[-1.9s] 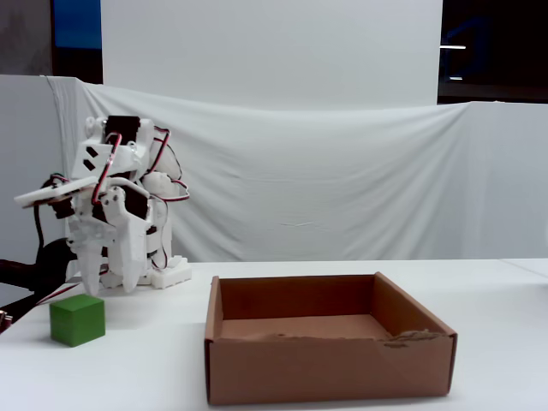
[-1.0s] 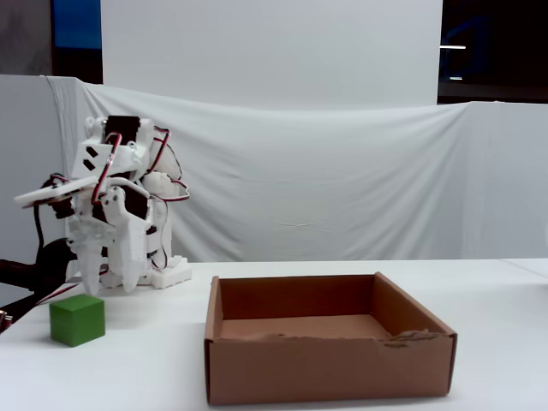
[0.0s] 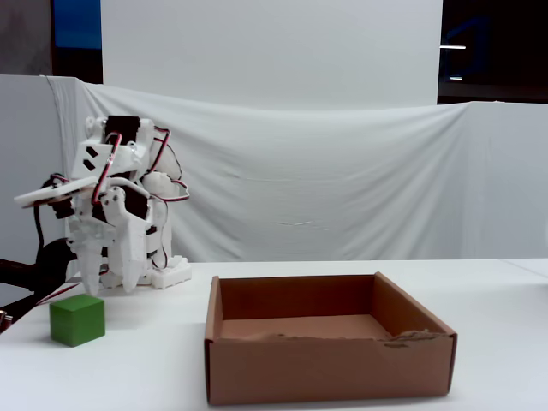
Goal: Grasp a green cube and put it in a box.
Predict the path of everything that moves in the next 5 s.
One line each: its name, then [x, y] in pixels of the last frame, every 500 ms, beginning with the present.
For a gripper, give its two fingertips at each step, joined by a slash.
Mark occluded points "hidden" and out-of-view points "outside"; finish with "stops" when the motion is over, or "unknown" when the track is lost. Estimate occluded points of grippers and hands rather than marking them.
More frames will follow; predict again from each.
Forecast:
white robot gripper: [93, 294]/[128, 291] [90, 295]/[125, 295] [92, 276]/[129, 274] [83, 270]/[121, 269] [70, 286]/[110, 286] [65, 298]/[108, 301] [61, 301]/[103, 306] [54, 304]/[95, 311] [54, 310]/[95, 319] [52, 314]/[89, 323] [53, 317]/[88, 326]

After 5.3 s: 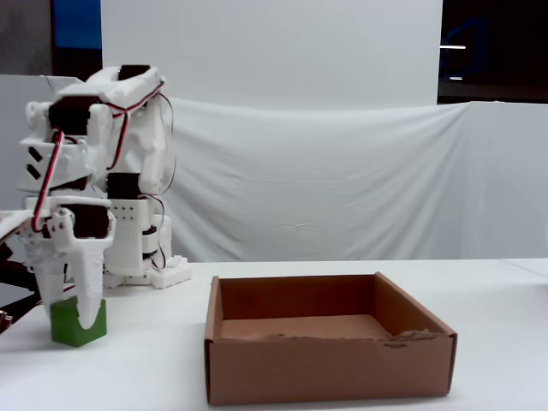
green cube: [78, 320] [81, 318] [91, 301] [149, 268] [212, 247] [250, 261] [259, 287] [262, 306] [264, 313] stops
white robot gripper: [53, 319]/[86, 328] [57, 317]/[90, 327] [67, 302]/[103, 309] [127, 273]/[168, 271] [192, 255]/[236, 248] [230, 269]/[272, 262] [238, 294]/[281, 288] [241, 312]/[284, 307] [222, 307]/[267, 302] [120, 280]/[161, 282] [87, 296]/[119, 296]

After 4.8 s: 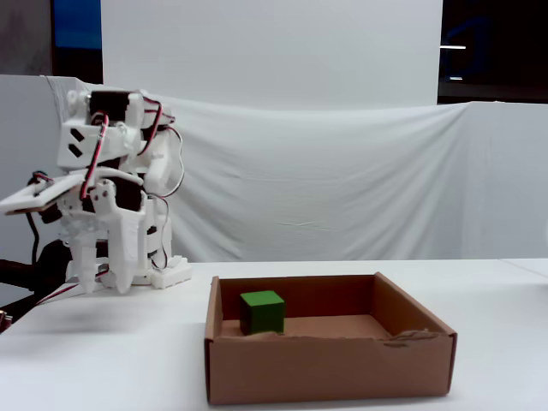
white robot gripper: [88, 292]/[122, 293] [85, 300]/[114, 298] [81, 295]/[110, 292] stops

